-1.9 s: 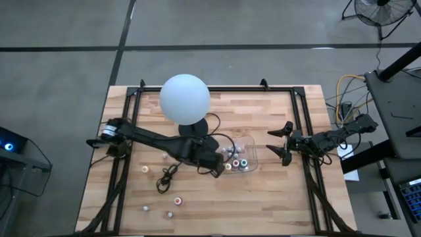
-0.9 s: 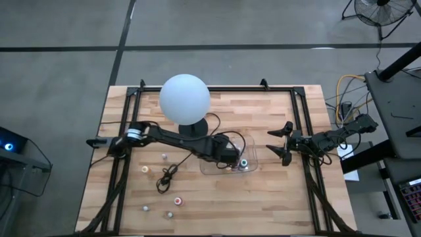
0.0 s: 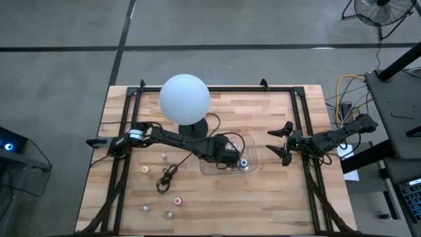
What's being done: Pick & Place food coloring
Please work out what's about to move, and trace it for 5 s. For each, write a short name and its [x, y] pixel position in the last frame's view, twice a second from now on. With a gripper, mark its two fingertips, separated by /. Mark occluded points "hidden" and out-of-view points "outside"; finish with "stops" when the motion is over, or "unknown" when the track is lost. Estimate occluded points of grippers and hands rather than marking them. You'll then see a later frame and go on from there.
robot's left gripper: [223, 151]/[224, 151] [222, 149]/[223, 149] [223, 148]/[224, 148] [220, 145]/[221, 145] [220, 148]/[221, 148] [219, 148]/[221, 149] [218, 148]/[222, 149] [217, 148]/[225, 151] [210, 152]/[216, 158] [182, 149]/[187, 157] [168, 150]/[174, 156]

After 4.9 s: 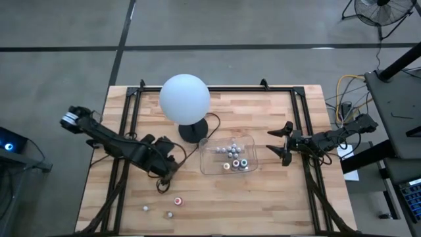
robot's left gripper: [170, 151]/[175, 157] [164, 150]/[171, 154] [166, 155]/[173, 159] [168, 157]/[174, 161] [167, 157]/[172, 160] [169, 158]/[170, 159] [170, 155]/[171, 156] [179, 155]/[180, 157] [190, 158]/[191, 159] [210, 155]/[211, 157] [214, 153]/[216, 154]

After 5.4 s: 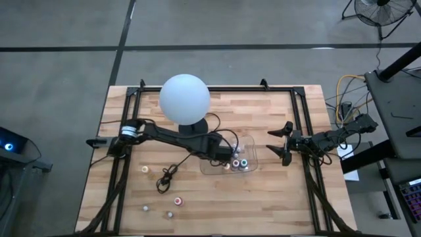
robot's left gripper: [216, 149]/[217, 150] [216, 148]/[218, 149] [216, 148]/[218, 148] [214, 145]/[216, 145] [214, 146]/[216, 147] [216, 147]/[218, 148] [215, 148]/[219, 148] [216, 146]/[223, 148] [215, 148]/[223, 154] [202, 163]/[208, 171] [182, 169]/[186, 179]

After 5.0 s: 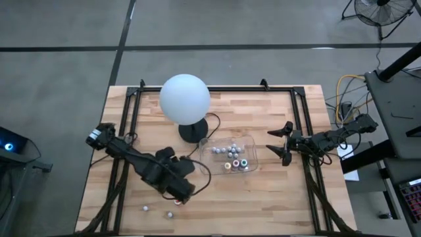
robot's left gripper: [182, 169]/[186, 179] [167, 184]/[171, 195] [161, 197]/[167, 206] [166, 212]/[170, 222] [171, 212]/[175, 222] [171, 215]/[175, 225] [171, 217]/[174, 224] [173, 219]/[174, 222] [172, 221]/[173, 223] [169, 226]/[169, 227] [164, 207]/[165, 209]

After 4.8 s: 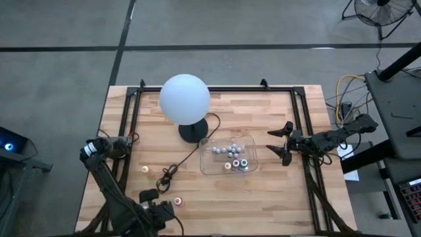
robot's left gripper: [165, 219]/[166, 221] [165, 191]/[165, 193] [154, 169]/[155, 171] [162, 171]/[162, 172] [190, 167]/[191, 168] [213, 156]/[214, 157] [218, 150]/[219, 152] [221, 152]/[222, 154] [222, 154]/[222, 155] [224, 159]/[224, 160] [225, 159]/[225, 161]

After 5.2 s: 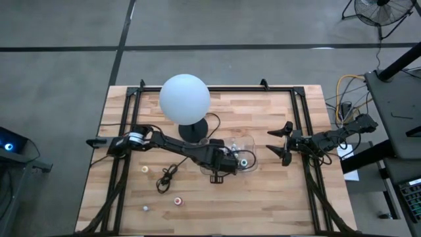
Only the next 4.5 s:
robot's left gripper: [224, 160]/[224, 161] [224, 157]/[224, 159] [224, 156]/[224, 160] [223, 151]/[223, 155] [218, 150]/[219, 154] [202, 155]/[205, 159] [187, 170]/[194, 178] [170, 179]/[177, 189] [159, 189]/[165, 200] [156, 201]/[161, 211]

